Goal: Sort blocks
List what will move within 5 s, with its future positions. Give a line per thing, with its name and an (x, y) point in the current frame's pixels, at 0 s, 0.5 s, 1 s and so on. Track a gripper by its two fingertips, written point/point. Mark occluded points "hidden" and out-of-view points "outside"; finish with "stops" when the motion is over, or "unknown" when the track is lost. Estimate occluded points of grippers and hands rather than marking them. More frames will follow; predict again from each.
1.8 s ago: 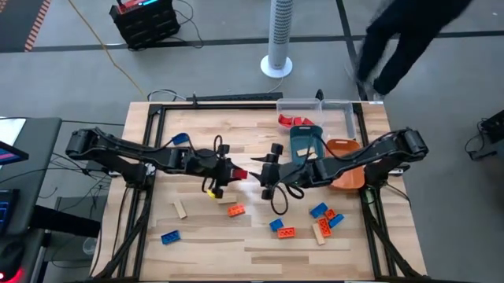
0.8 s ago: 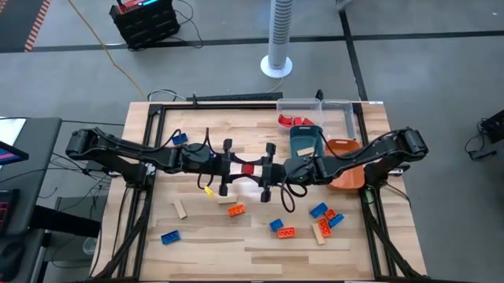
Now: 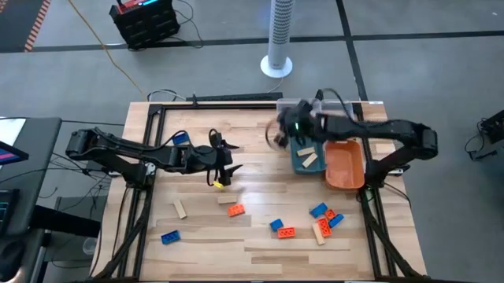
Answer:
robot's left gripper: (239, 147)/(243, 164) (230, 165)/(230, 181) (215, 148)/(220, 161) (201, 147)/(209, 158) (206, 154)/(213, 166) (219, 158)/(222, 171) (216, 165)/(208, 177) (219, 163)/(207, 170) (218, 162)/(212, 165) (237, 167)/(233, 172) (248, 178)/(244, 184)
robot's right gripper: (278, 120)/(281, 115) (292, 105)/(297, 101) (290, 105)/(298, 97) (276, 124)/(283, 114) (273, 134)/(279, 122) (273, 134)/(279, 122) (272, 134)/(279, 122) (271, 136)/(278, 124) (272, 138)/(278, 126) (275, 167)/(277, 154) (258, 185)/(256, 172)

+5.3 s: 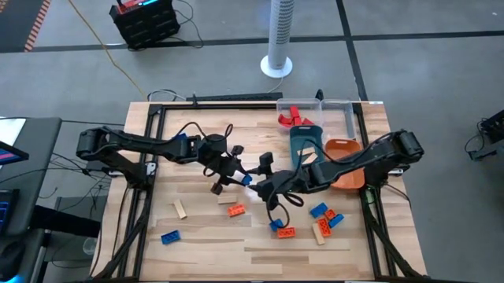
small blue block: (247, 180) (247, 178) (252, 175) hidden hidden (332, 132) hidden (334, 132) stops
blue arch block: (180, 139) (180, 139) (180, 139) (180, 139) (180, 139) (180, 139) hidden (180, 139) (180, 140) (210, 132) (237, 138)
robot's left gripper: (249, 178)/(246, 185) (250, 179)/(247, 186) (252, 168)/(248, 181) (244, 160)/(242, 174) (242, 162)/(241, 176) (216, 149)/(219, 162) (193, 137)/(200, 147) (181, 131)/(188, 140) (180, 137)/(185, 144) (208, 133)/(210, 137) (247, 137)/(247, 143)
robot's right gripper: (249, 188)/(247, 174) (246, 187)/(244, 177) (250, 182)/(248, 174) (284, 154)/(286, 147) (327, 122)/(333, 118) (327, 124)/(335, 118) (312, 121)/(322, 113) (293, 136)/(301, 125) (288, 140)/(295, 130) (279, 152)/(285, 141) (262, 157)/(267, 145)

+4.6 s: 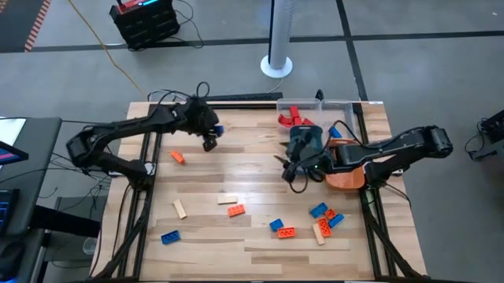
blue arch block: (217, 130) (242, 140) (255, 147) (256, 149) (257, 149) (305, 116) hidden hidden hidden hidden (344, 123)
orange toy brick: (235, 210) (235, 210) (235, 210) (235, 210) (235, 210) (235, 210) (235, 210) (236, 210) (237, 210) (238, 210) (272, 203)
robot's left gripper: (219, 130)/(221, 135) (250, 138)/(250, 145) (259, 146)/(259, 153) (259, 146)/(259, 154) (256, 141)/(256, 154) (244, 154)/(244, 170) (230, 174)/(229, 188) (219, 188)/(218, 201) (230, 204)/(229, 217) (234, 205)/(234, 218) (237, 201)/(237, 206)
robot's right gripper: (274, 156)/(280, 144) (259, 158)/(264, 145) (248, 154)/(253, 142) (247, 155)/(251, 144) (250, 154)/(252, 147) (302, 122)/(307, 118) (329, 126)/(336, 124) (329, 130)/(340, 125) (321, 113)/(332, 108) (302, 127)/(313, 119) (291, 144)/(300, 134)

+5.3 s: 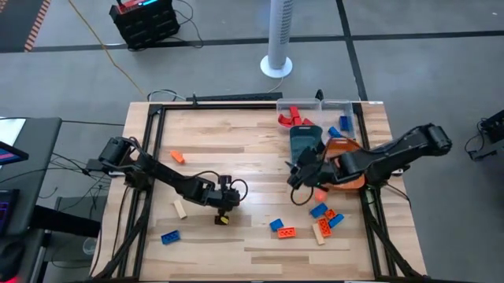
wooden plank block: hidden (226, 196) (226, 195) (226, 194) (227, 193) (230, 185) (233, 181) (235, 183) (235, 183) (246, 177) (261, 168)
orange toy brick: (320, 194) (310, 202) (311, 203) (311, 203) (310, 202) hidden hidden (310, 202) (310, 202) (310, 202) hidden
blue toy brick: (318, 210) (300, 226) stops
robot's left gripper: (237, 201)/(237, 203) (227, 190)/(226, 197) (229, 188)/(230, 201) (228, 185)/(231, 199) (230, 189)/(232, 196) (235, 186)/(236, 191) (239, 180)/(238, 185) (239, 183)/(239, 187) (240, 182)/(239, 187) (239, 170)/(237, 185) (220, 161)/(222, 176)
robot's right gripper: (285, 162)/(293, 151) (280, 167)/(287, 155) (272, 169)/(279, 157) (271, 168)/(279, 157) (271, 170)/(278, 158) (259, 190)/(262, 176) (244, 189)/(243, 180) (238, 188)/(236, 179) (237, 184)/(237, 183) (244, 184)/(244, 182) (284, 160)/(285, 158)

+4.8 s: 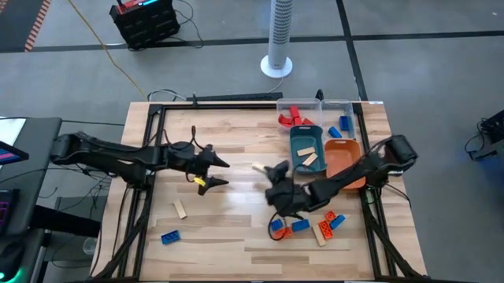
wooden plank block: (261, 168) hidden hidden hidden hidden hidden hidden (312, 156) (312, 156) hidden hidden
orange toy brick: hidden hidden hidden (177, 156) (177, 156) (177, 156) hidden (239, 158) (250, 160) (264, 155) (277, 149)
robot's left gripper: (230, 167)/(229, 183) (207, 156)/(212, 169) (194, 153)/(199, 166) (185, 154)/(185, 168) (180, 152)/(175, 165) (179, 160)/(177, 163) (221, 156)/(220, 160) (241, 156)/(241, 160) (246, 159)/(246, 164) (245, 158)/(245, 164) (238, 149)/(239, 164)
robot's right gripper: (265, 172)/(265, 170) (305, 154)/(307, 153) (309, 153)/(316, 146) (298, 142)/(307, 134) (298, 143)/(307, 135) (297, 146)/(306, 137) (292, 149)/(300, 139) (261, 166)/(265, 154) (242, 166)/(246, 154) (240, 163)/(241, 159) (260, 159)/(262, 155)

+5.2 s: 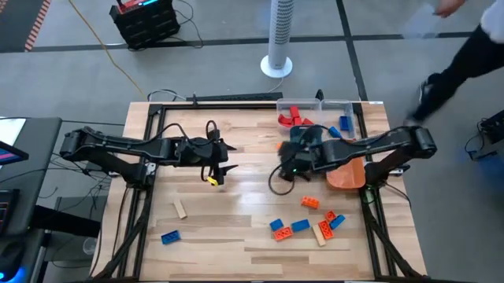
orange toy brick: (283, 147) hidden hidden hidden hidden (343, 175) (343, 175) (343, 175) (343, 175) hidden hidden
robot's left gripper: (237, 150)/(238, 165) (233, 161)/(233, 175) (231, 162)/(231, 176) (231, 164)/(230, 178) (229, 164)/(228, 179) (228, 165)/(228, 179) (228, 165)/(227, 179) stops
robot's right gripper: (281, 153)/(283, 149) (331, 163)/(335, 160) (348, 178)/(351, 175) (345, 177)/(353, 170) (301, 195)/(305, 186) (304, 204)/(309, 193) (306, 207)/(311, 196) (308, 205)/(311, 199) (314, 201)/(316, 196) (337, 173)/(342, 170) (333, 176)/(342, 168)

